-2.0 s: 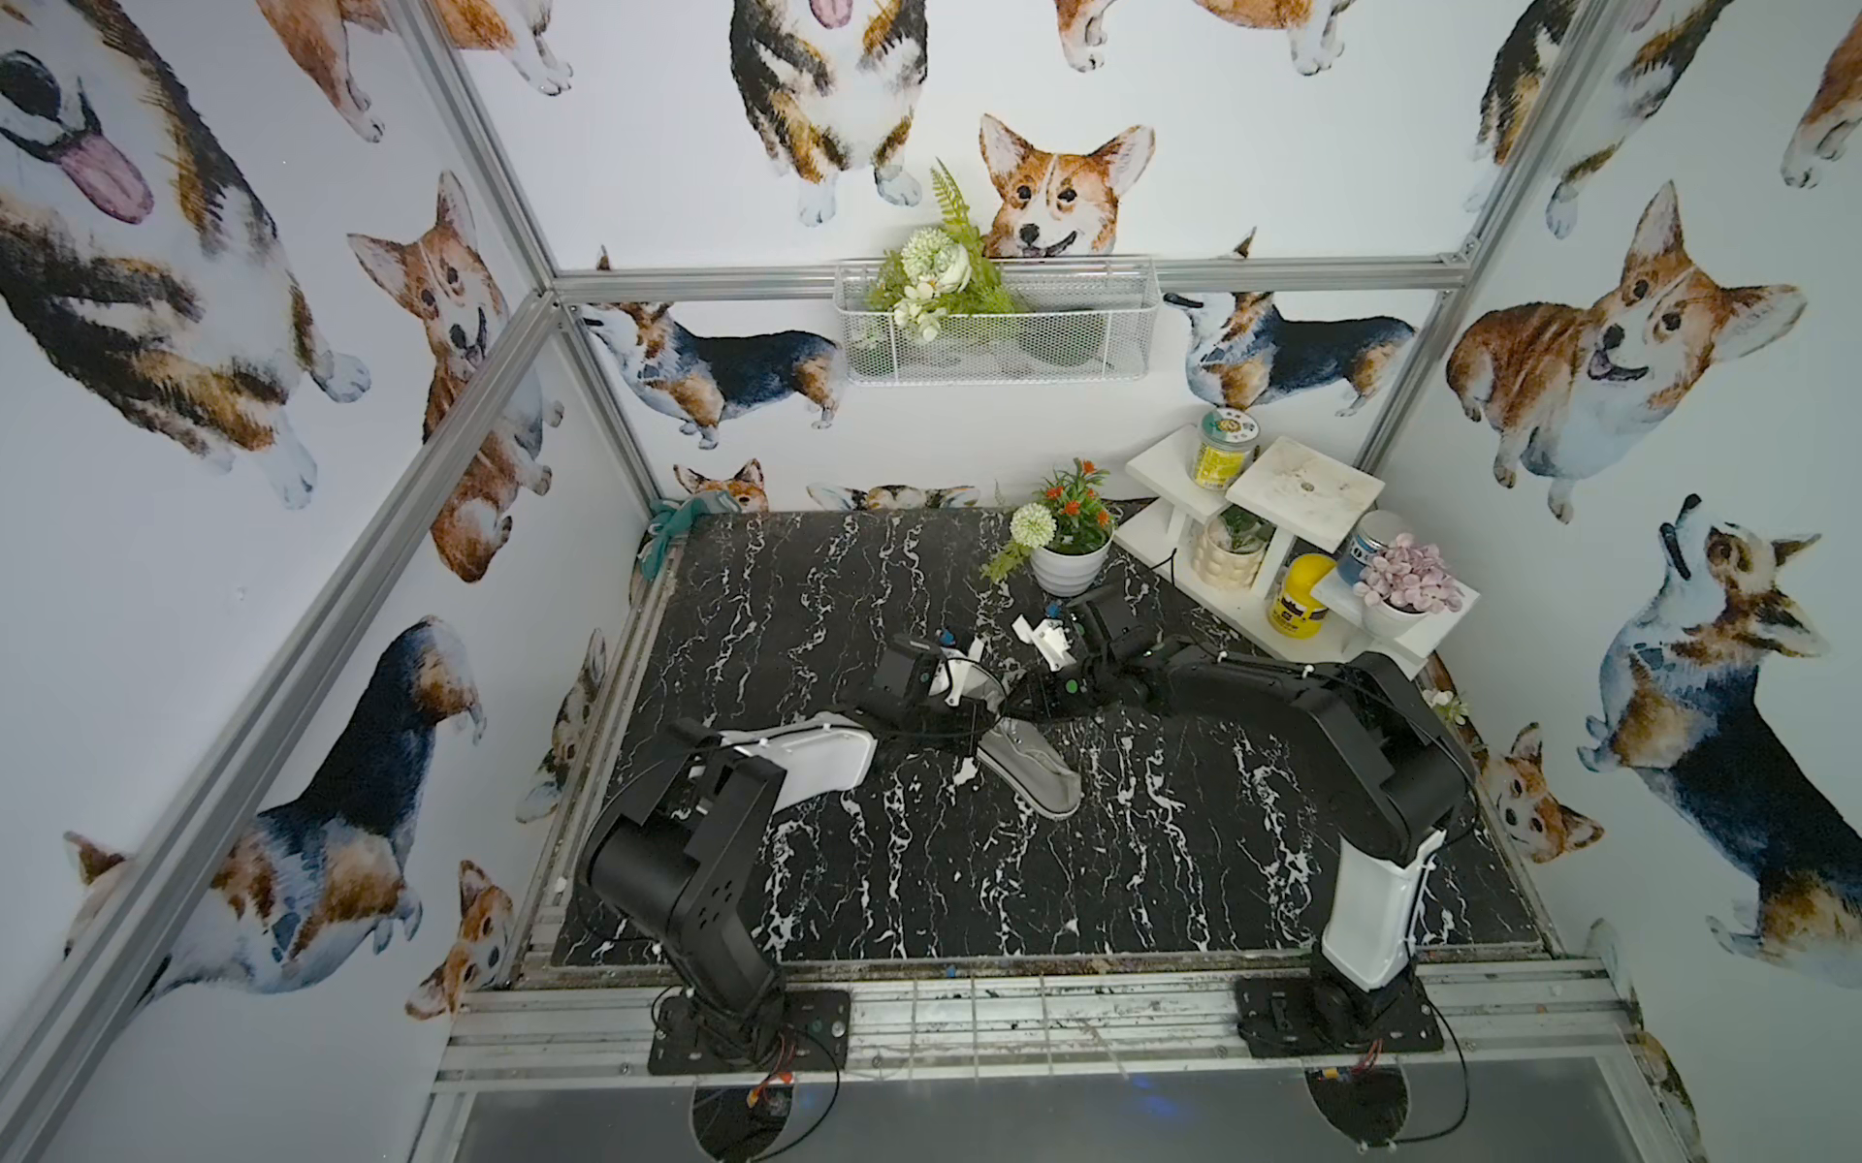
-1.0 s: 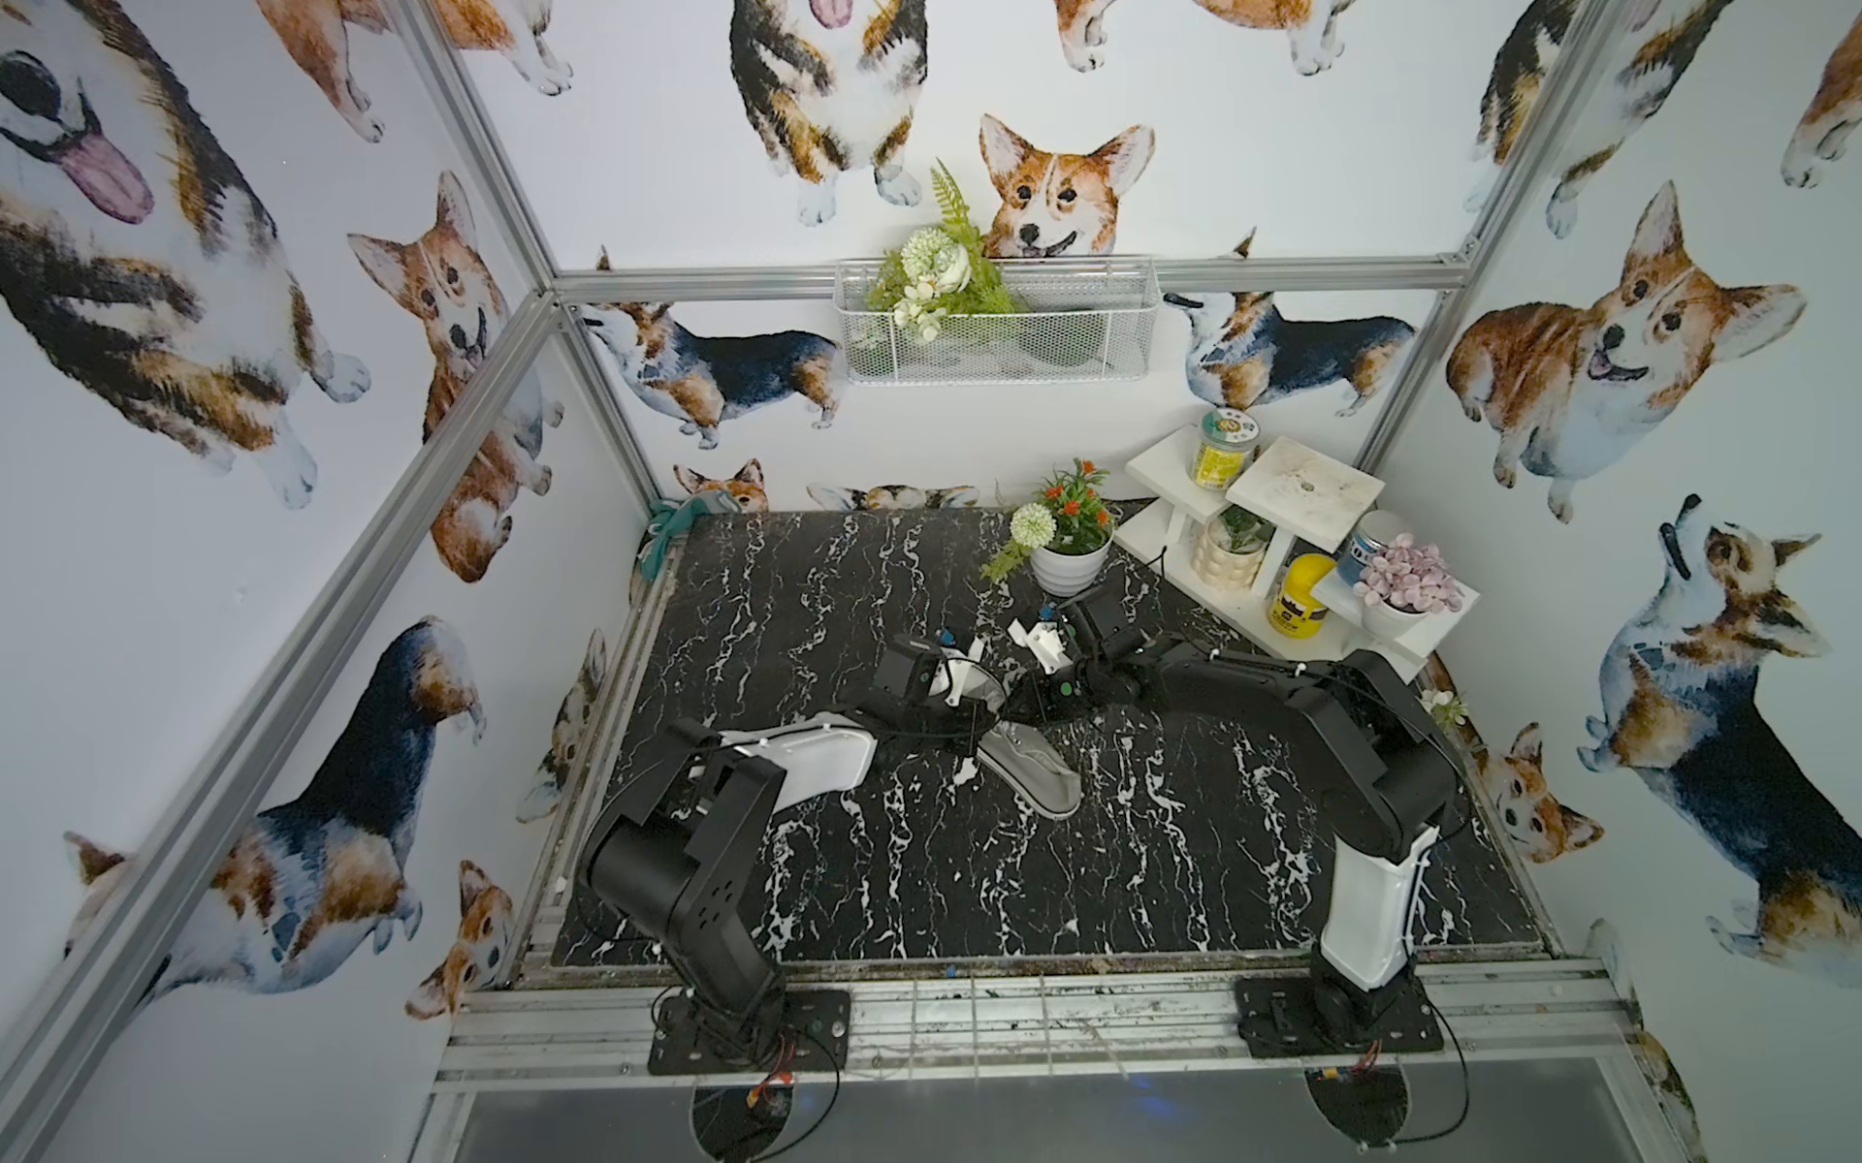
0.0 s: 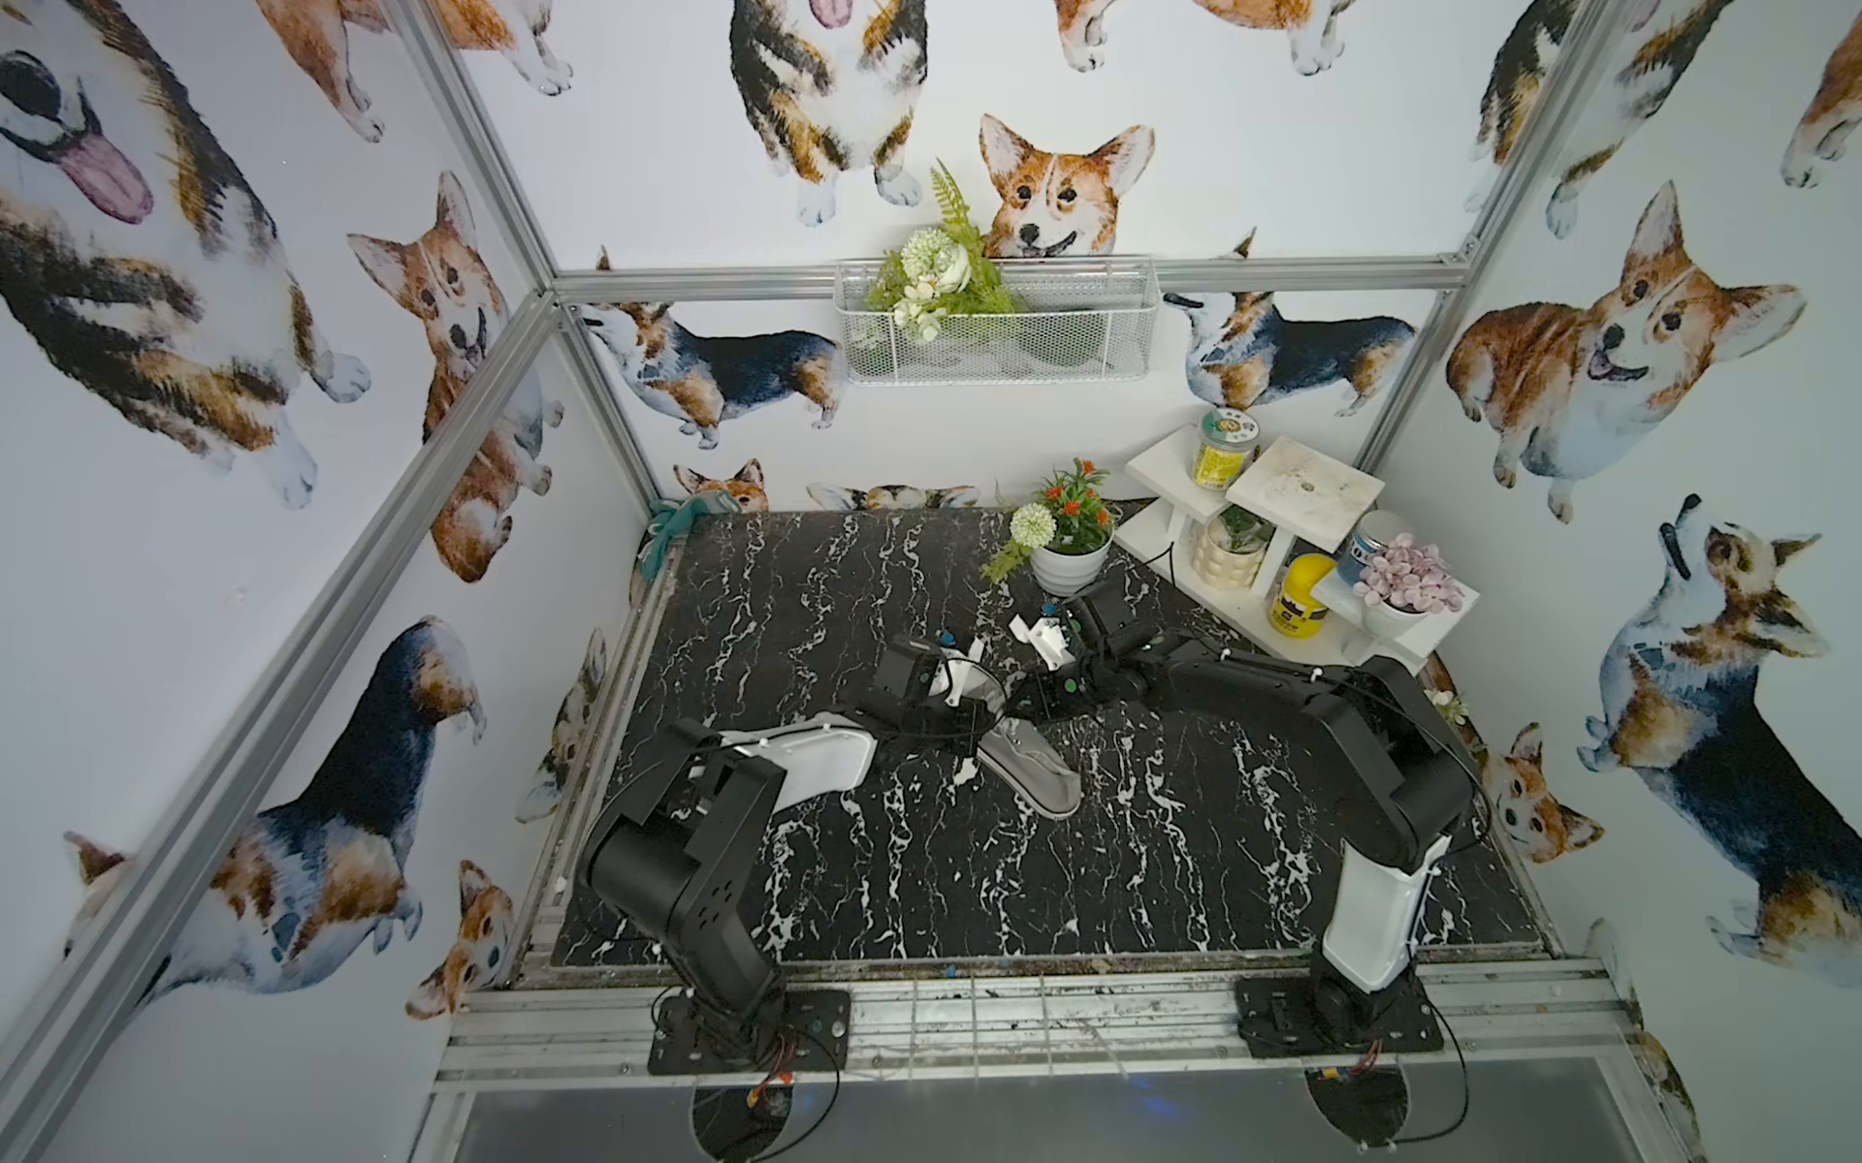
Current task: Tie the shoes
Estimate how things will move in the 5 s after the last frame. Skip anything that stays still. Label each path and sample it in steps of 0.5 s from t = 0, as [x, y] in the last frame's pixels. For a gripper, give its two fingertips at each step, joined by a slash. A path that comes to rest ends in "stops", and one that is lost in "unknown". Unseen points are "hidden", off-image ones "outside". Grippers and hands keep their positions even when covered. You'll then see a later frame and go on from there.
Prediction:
left gripper: [986, 730]/[986, 736] [986, 730]/[986, 736] [986, 727]/[986, 733] [949, 741]/[949, 747] [922, 753]/[922, 759] [922, 753]/[922, 759] [895, 736]/[895, 741] [858, 740]/[858, 745] [868, 756]/[868, 762] [881, 744]/[882, 754] [922, 682]/[925, 712]
right gripper: [1001, 709]/[1004, 715] [1010, 718]/[1012, 724] [1074, 701]/[1076, 707] [1079, 689]/[1082, 698] [1076, 677]/[1079, 686] [1085, 672]/[1088, 680] [1136, 660]/[1136, 669] [1183, 657]/[1183, 666] [1202, 644]/[1202, 653] [1195, 639]/[1197, 652] [1163, 637]/[1171, 668]

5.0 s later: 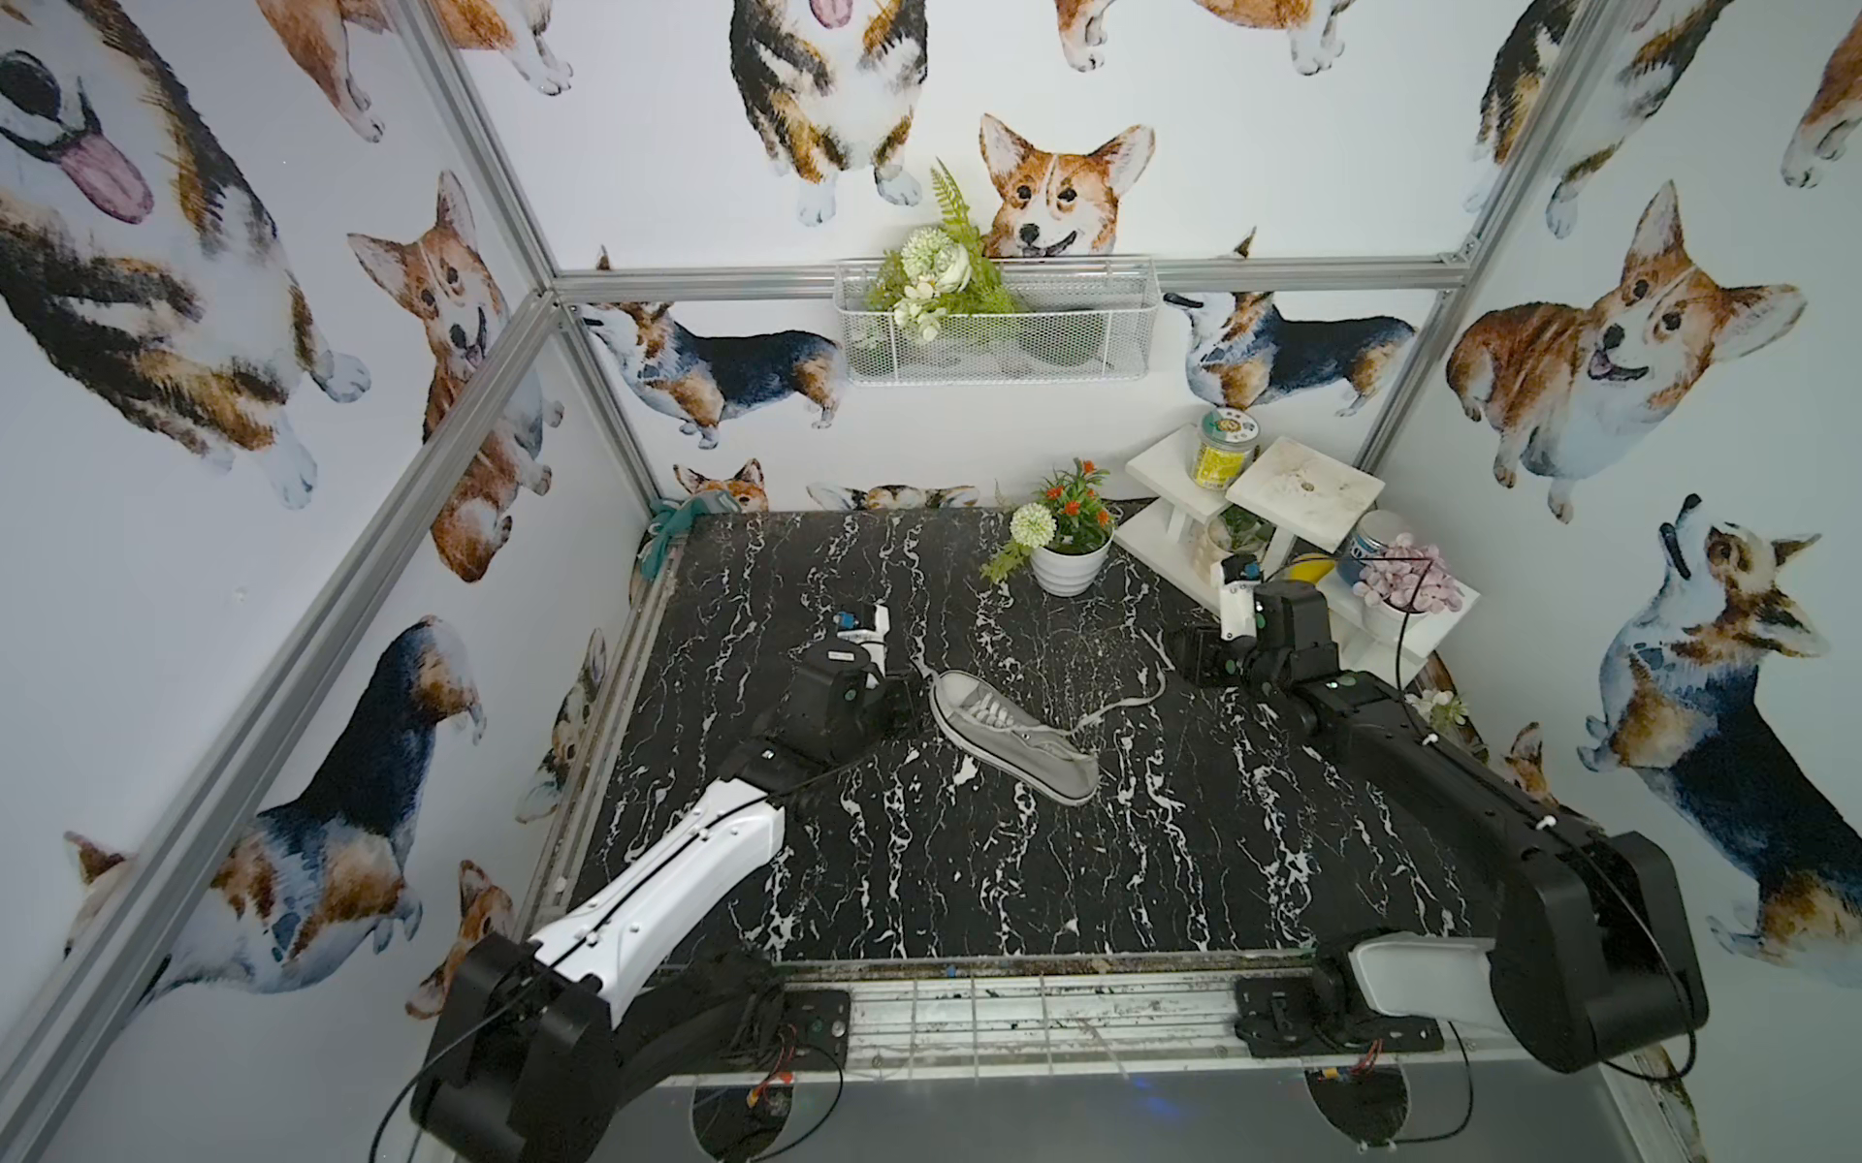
left gripper: [925, 677]/[928, 709] [928, 675]/[931, 710] [928, 676]/[931, 711] [930, 672]/[933, 707] [936, 672]/[939, 707] [932, 698]/[934, 710] [921, 728]/[921, 737] [934, 740]/[934, 748] [943, 750]/[943, 759] [918, 757]/[921, 764] [955, 767]/[955, 775]
right gripper: [1161, 637]/[1170, 669] [1067, 717]/[1083, 748] [1051, 777]/[1063, 799] [1024, 726]/[1038, 754] [980, 714]/[992, 735] [972, 702]/[980, 716] [984, 695]/[987, 704] stops

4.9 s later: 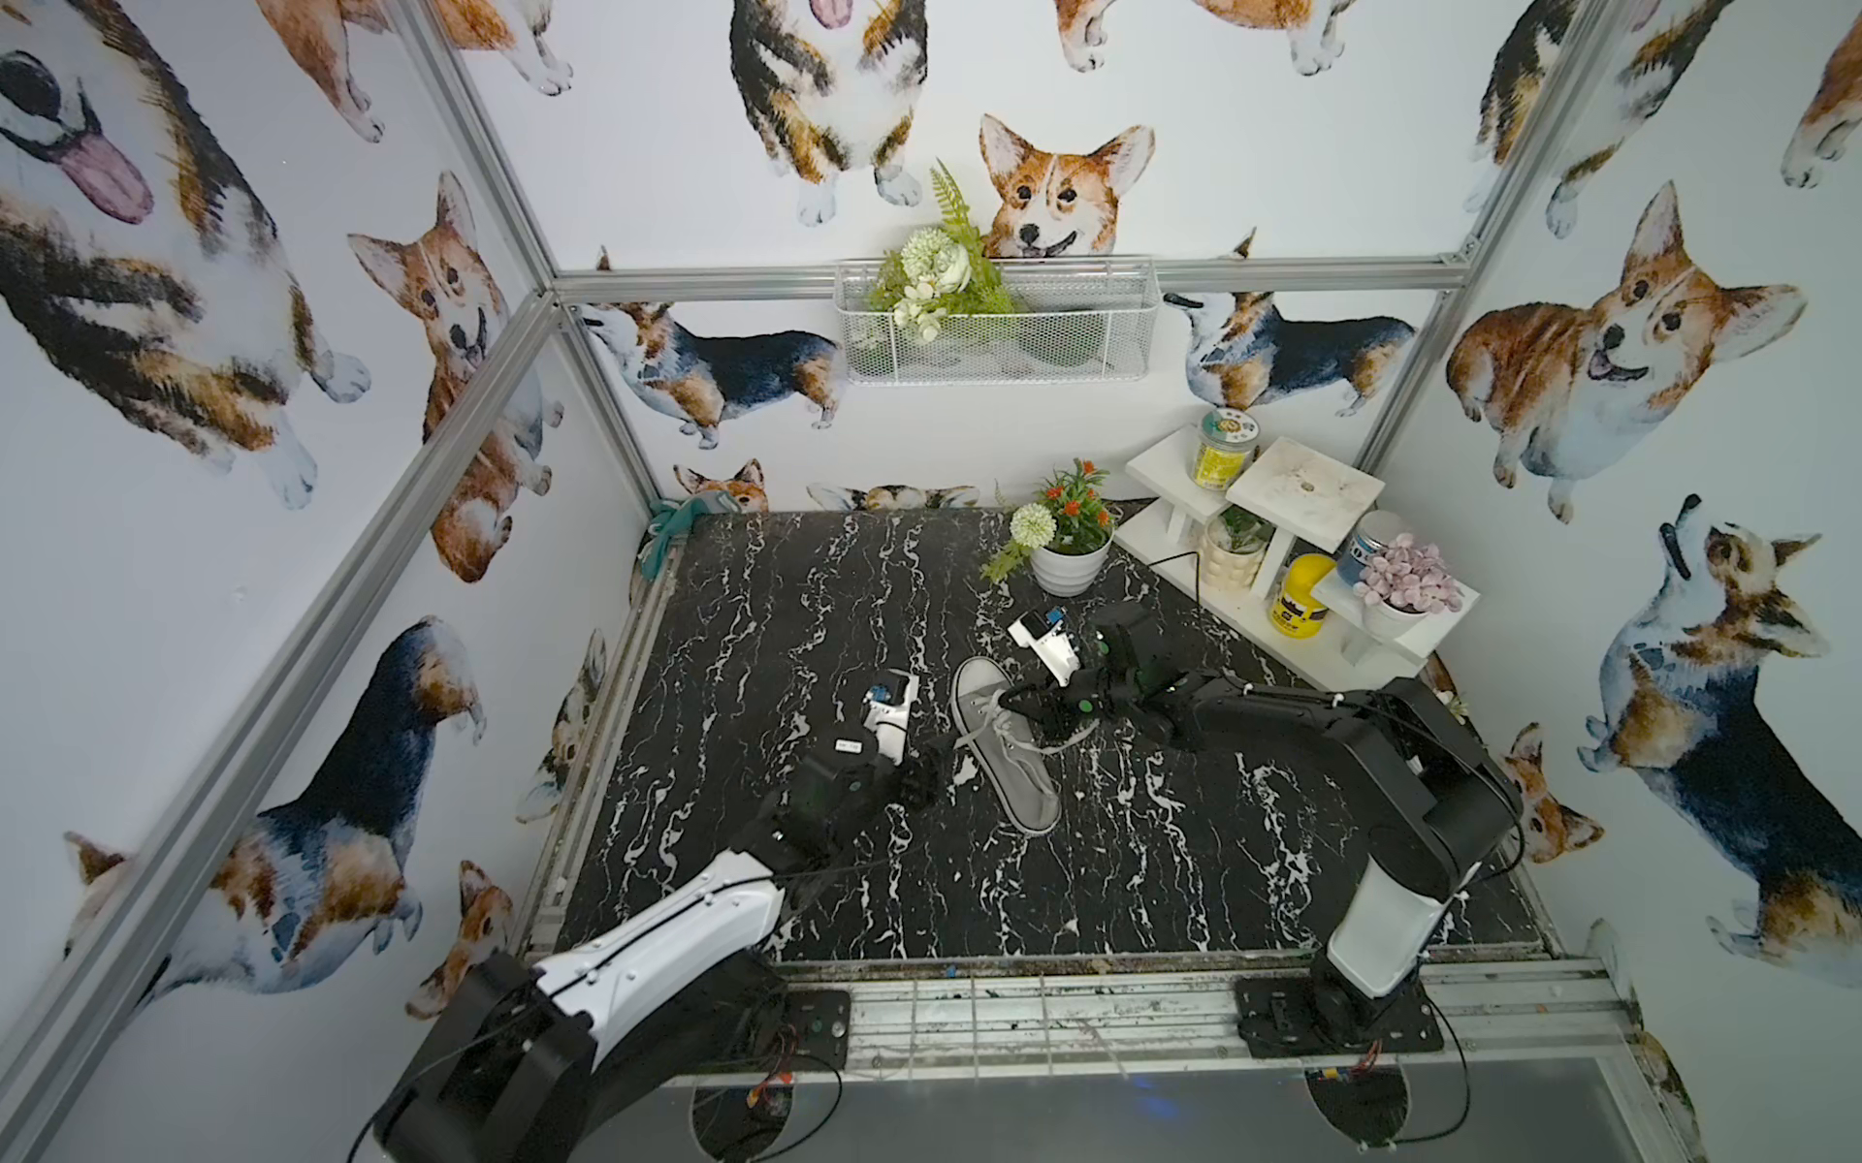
left gripper: [940, 776]/[940, 785] [998, 741]/[995, 747] [994, 739]/[991, 744] [988, 740]/[986, 746] [984, 748]/[982, 754] [987, 757]/[984, 763] [1003, 749]/[1000, 755] stops
right gripper: [998, 695]/[1001, 704] [998, 695]/[1001, 704] [998, 695]/[1001, 704] [998, 695]/[1001, 704] [998, 697]/[1001, 706] [994, 697]/[997, 706] [990, 693]/[993, 702] [989, 692]/[992, 701] [989, 692]/[992, 701] [1024, 689]/[1032, 705] [1073, 684]/[1086, 711]

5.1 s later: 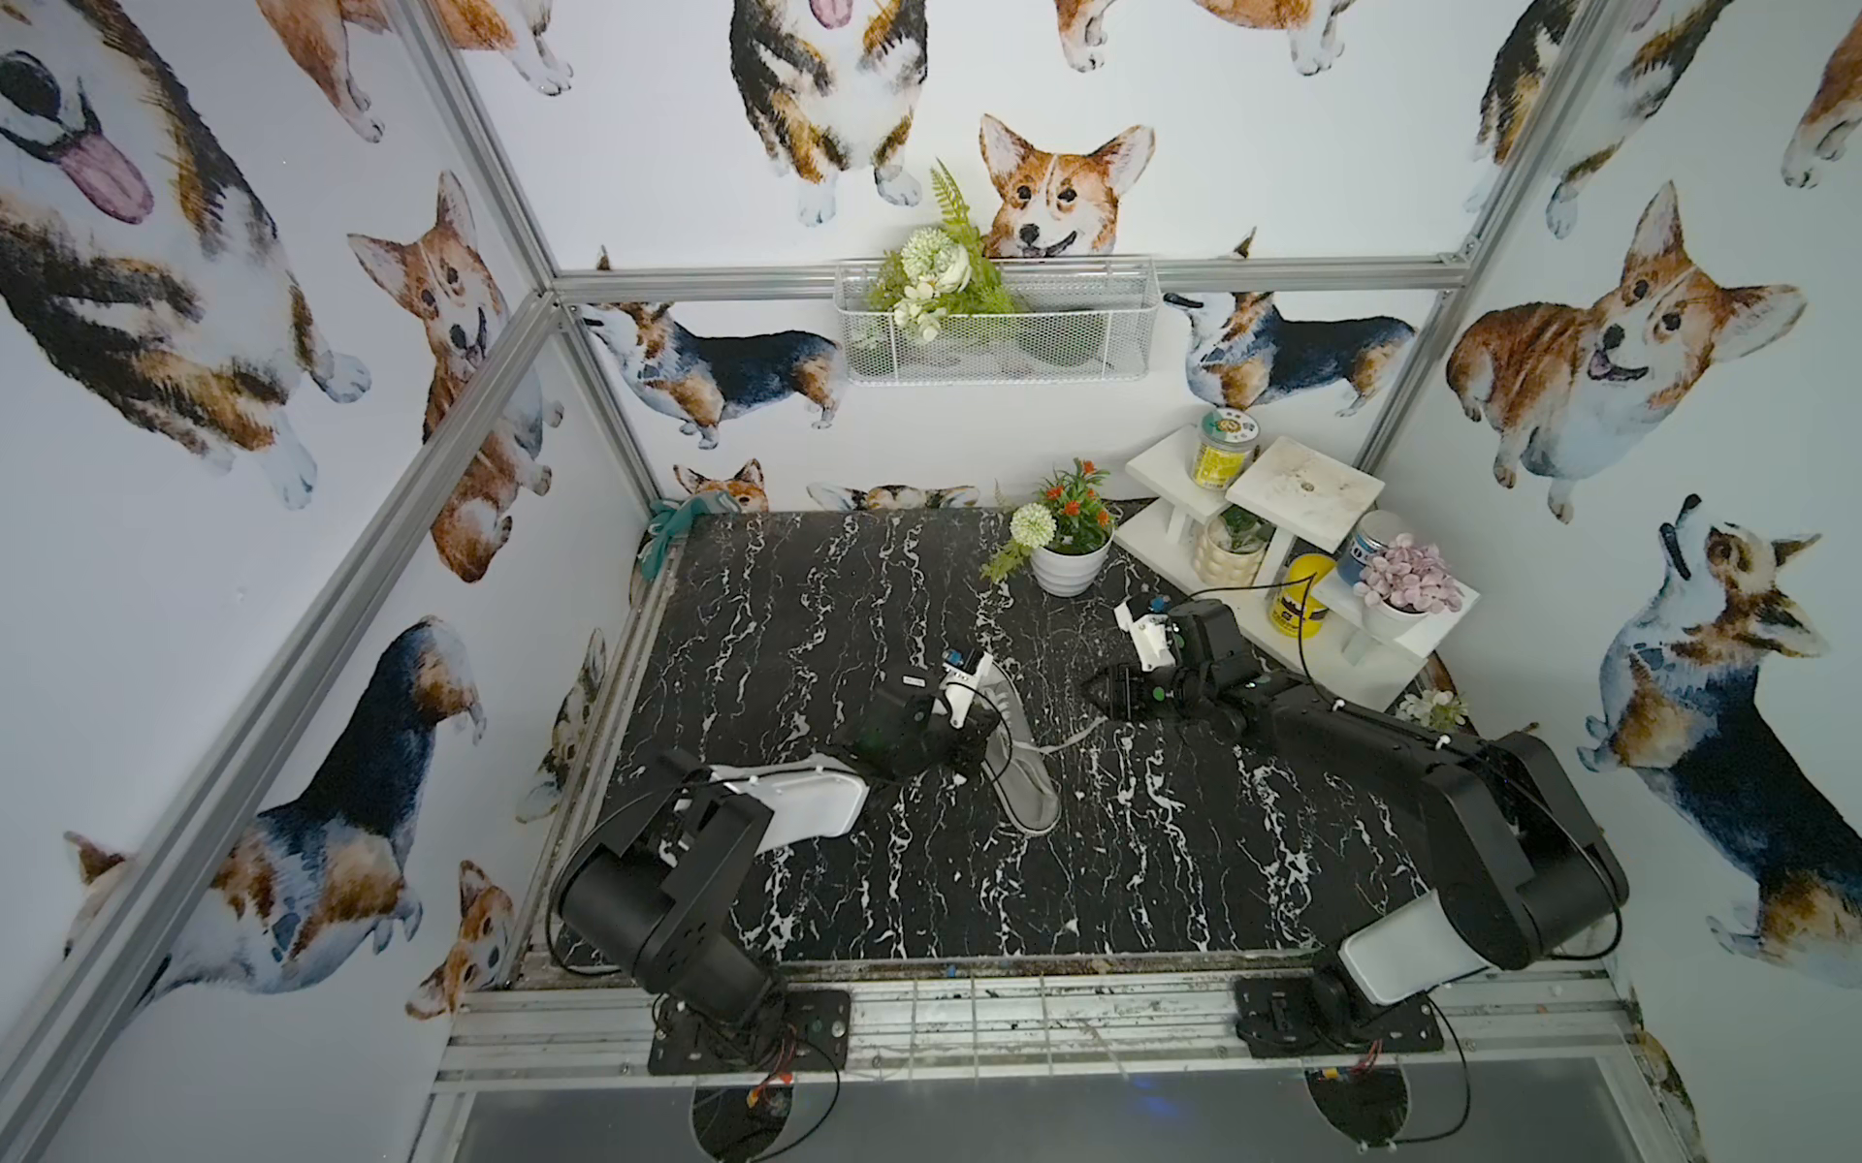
right gripper: [1082, 683]/[1097, 712] [1106, 689]/[1117, 712] [1117, 707]/[1123, 715] [1066, 675]/[1071, 684] [1015, 644]/[1019, 652] [994, 654]/[998, 662] [993, 694]/[998, 700] [1001, 691]/[1009, 699] [1013, 672]/[1024, 685] [1010, 695]/[1019, 716] [986, 698]/[1000, 720]

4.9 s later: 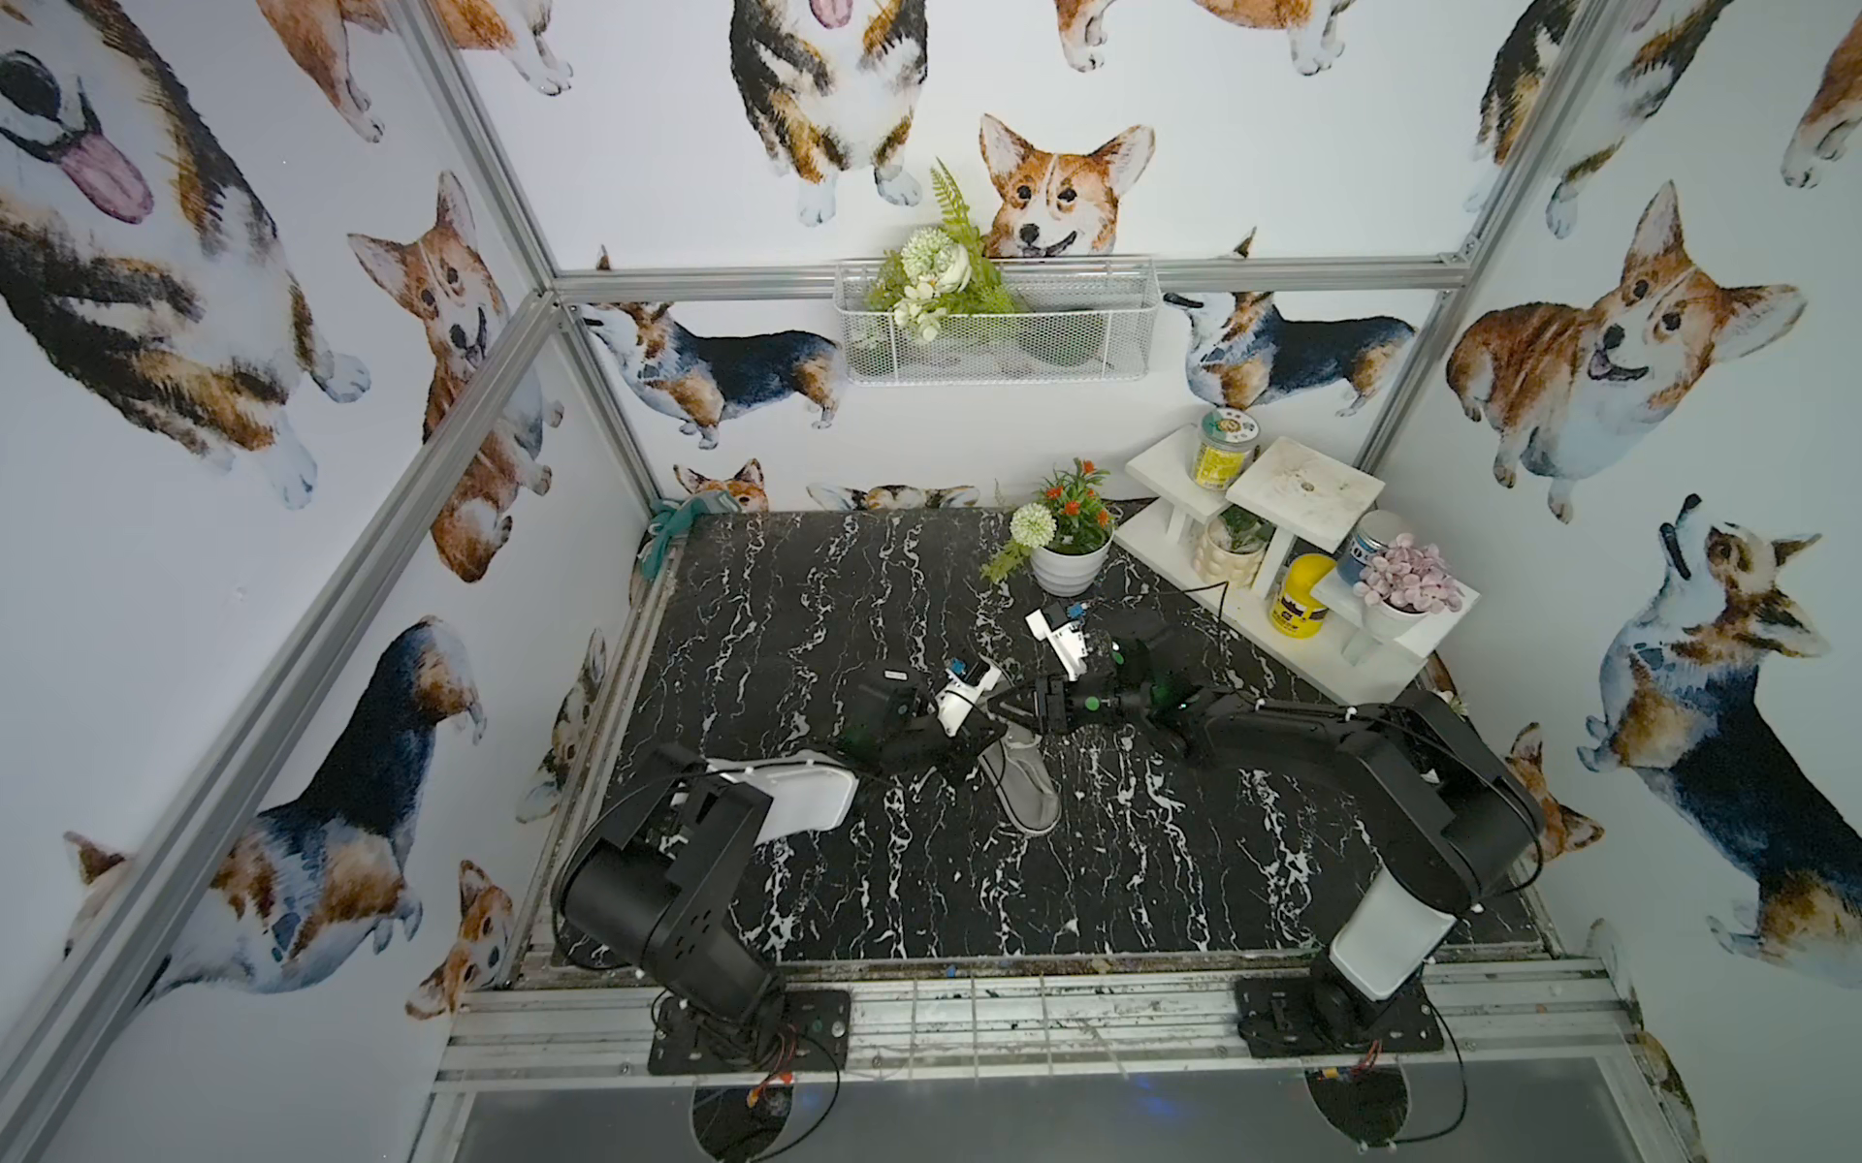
left gripper: [992, 747]/[989, 753] [971, 747]/[967, 757] [951, 747]/[945, 761] [937, 746]/[931, 764] [951, 741]/[943, 760] [962, 734]/[953, 757] [960, 738]/[954, 758] [958, 731]/[956, 746] [946, 730]/[946, 739] [991, 741]/[989, 750] [1035, 753]/[1032, 761]

